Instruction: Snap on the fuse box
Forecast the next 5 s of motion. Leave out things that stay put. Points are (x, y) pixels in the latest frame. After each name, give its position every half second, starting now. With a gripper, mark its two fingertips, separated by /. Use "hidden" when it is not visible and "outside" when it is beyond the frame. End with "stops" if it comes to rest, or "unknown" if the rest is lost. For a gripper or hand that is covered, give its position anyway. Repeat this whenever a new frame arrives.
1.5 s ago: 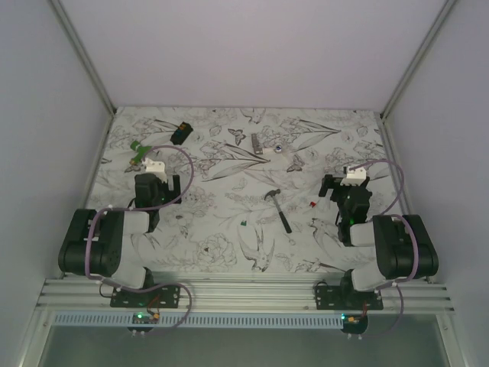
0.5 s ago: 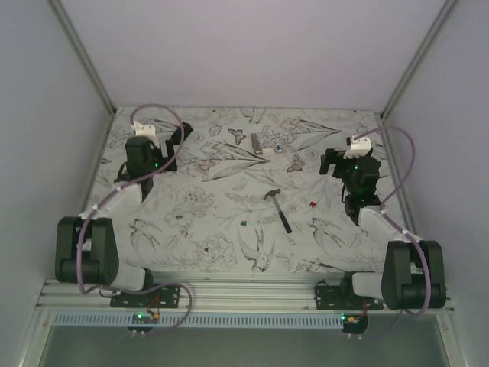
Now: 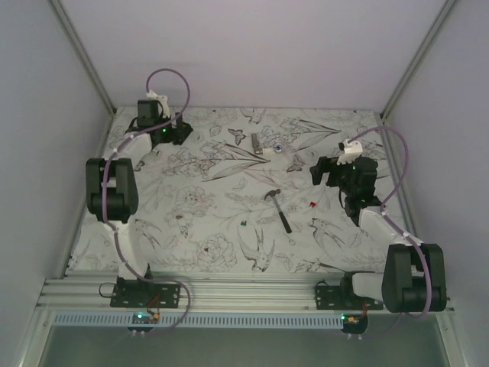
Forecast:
black fuse box: (182, 133) (184, 138) (186, 143) (196, 170) (206, 207) (212, 222) (223, 218) (238, 212) (249, 206) (248, 204) (246, 203)
robot's left gripper: (163, 137)/(185, 137) (171, 133)/(189, 133) (179, 138)/(189, 138) (189, 166)/(199, 167) (194, 211)/(206, 213) (203, 220)/(219, 224) (221, 217)/(234, 223) (243, 211)/(253, 219) (242, 204)/(252, 212) (239, 200)/(249, 210) (229, 195)/(248, 208)
robot's right gripper: (311, 168)/(334, 165) (307, 171)/(329, 167) (304, 177)/(324, 173) (300, 178)/(320, 176) (288, 185)/(307, 182) (280, 190)/(298, 186) (279, 191)/(298, 186) (281, 188)/(300, 183) (279, 189)/(299, 184) (277, 193)/(297, 187) (266, 205)/(286, 197)

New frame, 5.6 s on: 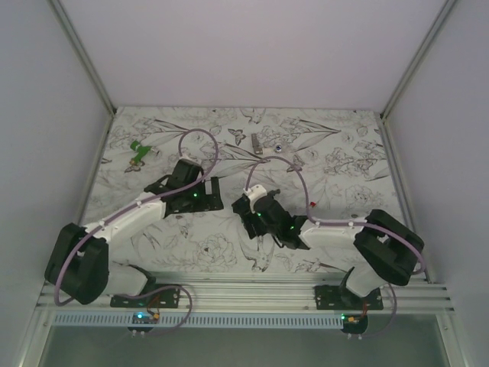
robot's left gripper: (198, 209)/(223, 206) (196, 210)/(221, 206) (197, 212)/(221, 207) (197, 213)/(222, 209) (198, 214)/(222, 210) (207, 215)/(229, 209) (196, 218)/(218, 209) (194, 217)/(216, 207) (195, 217)/(216, 208) (183, 220)/(204, 208) (182, 222)/(202, 209)
robot's right gripper: (245, 225)/(258, 216) (240, 223)/(249, 218) (242, 222)/(249, 218) (239, 220)/(246, 217) (244, 221)/(248, 219) (247, 220)/(251, 217) (229, 241)/(239, 230) (239, 240)/(249, 229) (243, 236)/(251, 223) (240, 239)/(244, 226) (241, 244)/(246, 231)

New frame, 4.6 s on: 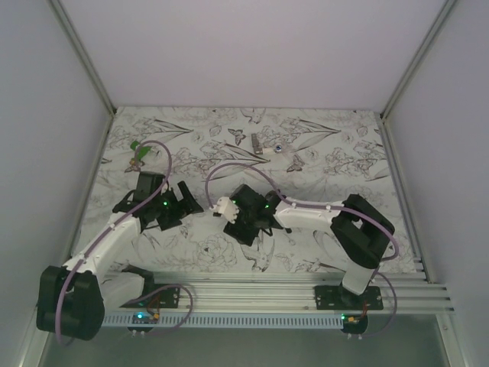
robot's left gripper: (181, 222)/(202, 209) (182, 222)/(202, 210) (182, 223)/(203, 210) (181, 222)/(201, 209) (171, 226)/(190, 210) (171, 227)/(190, 211) stops
robot's right gripper: (240, 242)/(244, 229) (242, 246)/(246, 234) (237, 250)/(241, 238) (238, 241)/(243, 230) (238, 242)/(241, 232) (239, 240)/(241, 232) (256, 235)/(260, 230) (241, 228)/(252, 222) (237, 231)/(250, 229) (239, 232)/(248, 231) (239, 232)/(246, 231)

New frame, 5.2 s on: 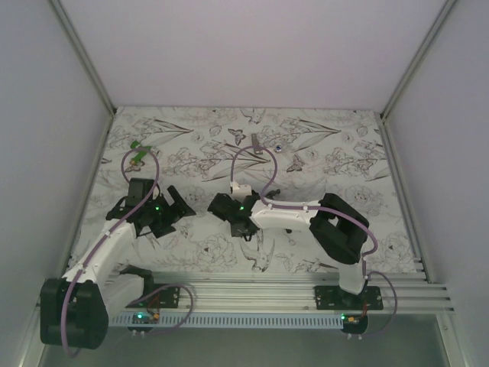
robot's left gripper: (175, 228)/(194, 212) (178, 228)/(197, 213) (192, 224)/(210, 213) (215, 213)/(229, 210) (227, 205)/(235, 204) (231, 201)/(237, 201) (232, 202)/(237, 201) (235, 202)/(237, 201) (237, 202)/(237, 202) (233, 195)/(233, 195) (242, 197)/(242, 198)
robot's right gripper: (240, 232)/(246, 231) (242, 232)/(246, 232) (243, 218)/(248, 218) (244, 198)/(248, 199) (241, 194)/(245, 195) (238, 196)/(242, 197) (237, 196)/(241, 198) (237, 198)/(241, 199) (236, 198)/(243, 201) (247, 186)/(261, 186) (250, 199)/(257, 185)

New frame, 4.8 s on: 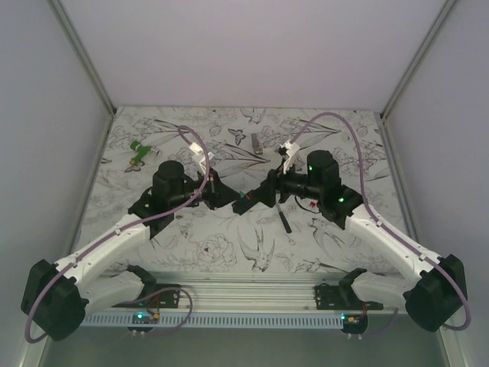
black fuse box: (246, 203) (246, 203) (246, 203) (246, 203) (246, 203) (246, 203) (246, 203) (246, 203) (246, 204) (249, 214) (247, 228)
small green fuse: (241, 194) (247, 203) (250, 207) (251, 209) (251, 210) (258, 202) (271, 191) (280, 191) (289, 190) (287, 195) (282, 207)
robot's left gripper: (240, 195)/(240, 195) (247, 202)/(247, 202) (249, 206)/(249, 207) (250, 209)/(250, 209) (250, 210)/(250, 210) (250, 207)/(251, 209) (237, 193)/(252, 205) (239, 187)/(255, 198) (247, 197)/(255, 204) (247, 212)/(253, 217) (246, 227)/(254, 236)
robot's right gripper: (250, 194)/(260, 184) (251, 205)/(251, 196) (252, 211)/(251, 206) (251, 208)/(251, 206) (251, 209)/(251, 208) (252, 207)/(252, 207) (280, 190)/(280, 190) (289, 189)/(289, 189) (291, 189)/(291, 189) (291, 192)/(291, 192) (286, 205)/(286, 205)

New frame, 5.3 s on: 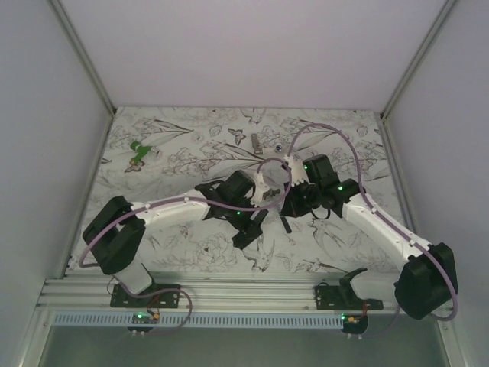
small green fuse: (280, 214) (266, 217) (259, 219) (259, 221) (258, 222) (258, 222) (258, 223) (257, 224) (256, 226) hidden hidden
robot's left gripper: (244, 222)/(257, 235) (222, 214)/(240, 219) (215, 218)/(236, 219) (197, 226)/(219, 220) (191, 226)/(213, 217) (191, 226)/(214, 217) (191, 226)/(214, 217) (192, 226)/(214, 216) (195, 225)/(217, 215) (204, 237)/(225, 228) (212, 245)/(233, 237)
robot's right gripper: (282, 213)/(282, 213) (266, 214)/(266, 214) (259, 218)/(259, 218) (260, 220)/(260, 220) (256, 221)/(256, 221) (256, 224)/(256, 224) (256, 224)/(256, 224) (256, 225)/(256, 225) stops

